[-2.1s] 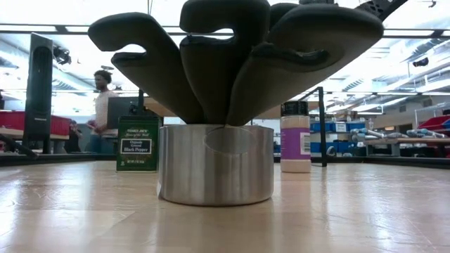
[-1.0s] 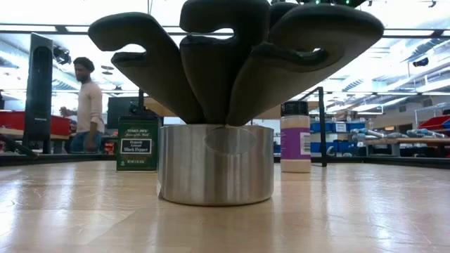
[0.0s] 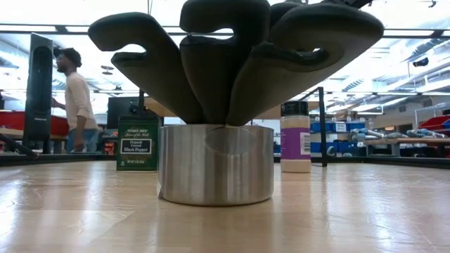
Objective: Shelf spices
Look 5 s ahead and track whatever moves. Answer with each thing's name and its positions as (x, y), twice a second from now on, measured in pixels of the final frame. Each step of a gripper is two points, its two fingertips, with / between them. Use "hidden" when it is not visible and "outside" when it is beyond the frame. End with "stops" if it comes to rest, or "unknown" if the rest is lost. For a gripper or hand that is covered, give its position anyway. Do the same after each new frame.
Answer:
green-labelled oregano jar: hidden hidden hidden hidden hidden hidden hidden hidden hidden (323, 86) (345, 112)
right gripper: (273, 63)/(304, 65) (272, 65)/(304, 66) (272, 66)/(303, 67) (273, 66)/(302, 67) (275, 66)/(300, 67) (275, 66)/(300, 67) (275, 65)/(300, 66) (284, 65)/(309, 66) (295, 66)/(321, 66) (306, 67)/(332, 66) (328, 92)/(357, 91)

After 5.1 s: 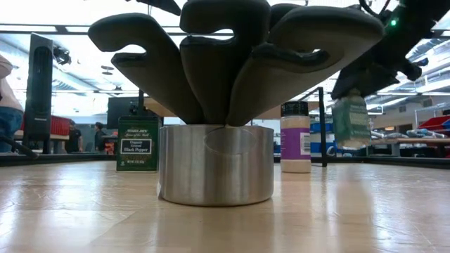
green-labelled oregano jar: (351, 119) (357, 126) (363, 134) (366, 138) stops
left gripper: (181, 15)/(179, 11) (183, 17)/(181, 12) (186, 18)/(184, 13) (193, 22)/(191, 17) (192, 17)/(190, 12) outside (187, 51)/(204, 39) (155, 47)/(171, 37) (116, 44)/(130, 35) (131, 65)/(148, 56) (136, 50)/(158, 48)
right gripper: (333, 98)/(362, 97) (335, 102)/(368, 101) (337, 105)/(373, 105) (355, 79)/(377, 70) (319, 4)/(336, 6) outside outside outside outside outside outside

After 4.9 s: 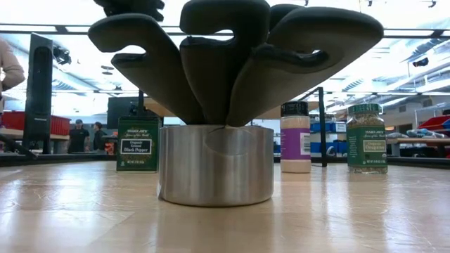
left gripper: (137, 44)/(158, 41) (132, 77)/(156, 76) (131, 99)/(155, 96) (130, 121)/(154, 117) (128, 136)/(150, 129) (135, 139)/(146, 134) (175, 104)/(184, 101) (202, 84)/(212, 82) (207, 82)/(217, 80) (206, 82)/(216, 80) (203, 81)/(212, 78)

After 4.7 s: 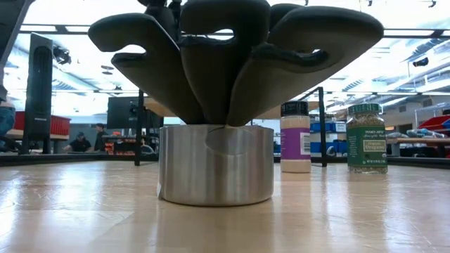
left gripper: (206, 82)/(216, 80) (200, 79)/(210, 77) (197, 79)/(207, 77) (197, 79)/(207, 77) (198, 79)/(208, 77) (209, 80)/(219, 78) (212, 80)/(222, 78) (209, 80)/(219, 78) (208, 80)/(219, 78) (207, 80)/(218, 78) (211, 79)/(224, 78)

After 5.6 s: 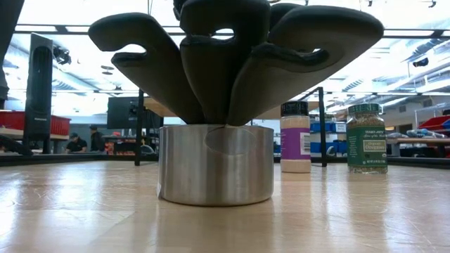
left gripper: (216, 79)/(231, 77) (218, 79)/(235, 78) (220, 80)/(238, 80) (217, 82)/(236, 81) (218, 82)/(236, 81) (218, 82)/(238, 81) (212, 82)/(244, 81) (204, 75)/(247, 74) (200, 66)/(245, 65) (195, 69)/(241, 68) (191, 73)/(238, 73)

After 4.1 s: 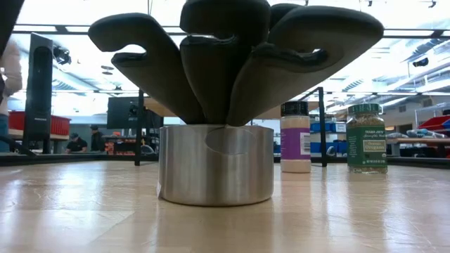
left gripper: (199, 65)/(244, 63) (194, 70)/(241, 69) (190, 74)/(237, 74) (187, 86)/(237, 86) (187, 107)/(242, 107) (191, 128)/(250, 128) (181, 134)/(244, 134) (180, 137)/(242, 137) (181, 141)/(245, 140) (185, 145)/(250, 143) (202, 143)/(238, 141)

